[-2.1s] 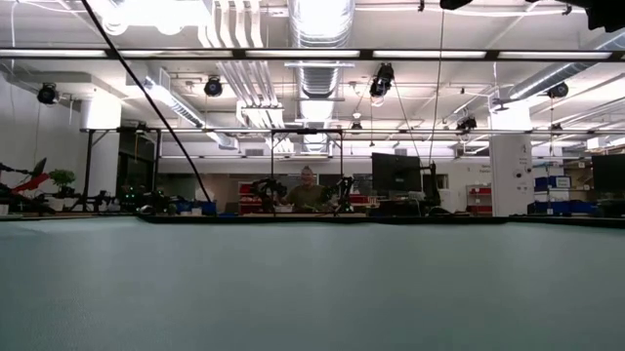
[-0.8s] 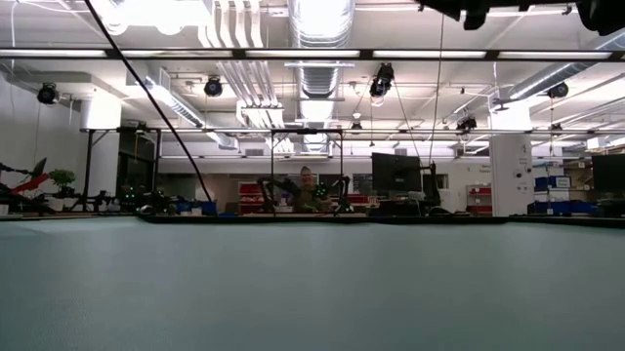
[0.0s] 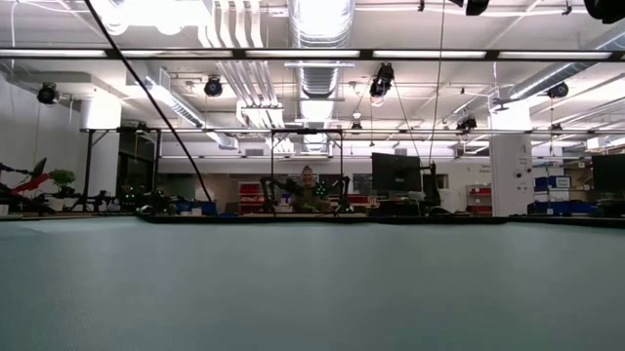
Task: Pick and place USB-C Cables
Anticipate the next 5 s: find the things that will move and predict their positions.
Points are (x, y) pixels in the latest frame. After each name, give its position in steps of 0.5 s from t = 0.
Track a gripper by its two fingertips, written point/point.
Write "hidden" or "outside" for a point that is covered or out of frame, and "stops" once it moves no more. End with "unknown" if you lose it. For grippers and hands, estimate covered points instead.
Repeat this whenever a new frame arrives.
robot's left gripper: outside outside outside outside (268, 20)/(267, 19) (227, 45)/(227, 45) (219, 9)/(219, 9) (222, 15)/(222, 15) (229, 32)/(229, 32) (224, 58)/(224, 58) (205, 63)/(205, 63)
robot's right gripper: outside outside outside outside outside outside outside outside (474, 3)/(474, 4) (481, 32)/(481, 32) (477, 47)/(477, 47)

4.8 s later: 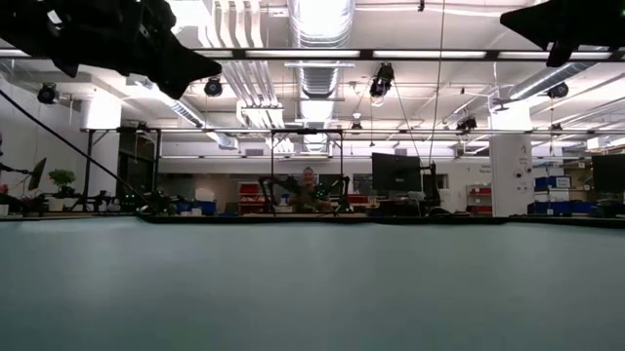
robot's left gripper: (216, 63)/(216, 63) (176, 56)/(176, 56) (145, 57)/(145, 57) (127, 71)/(127, 71) stops
robot's right gripper: (478, 41)/(478, 41) (477, 49)/(477, 49) (477, 50)/(477, 50) (475, 63)/(475, 63) (472, 86)/(472, 86) (471, 93)/(471, 93) stops

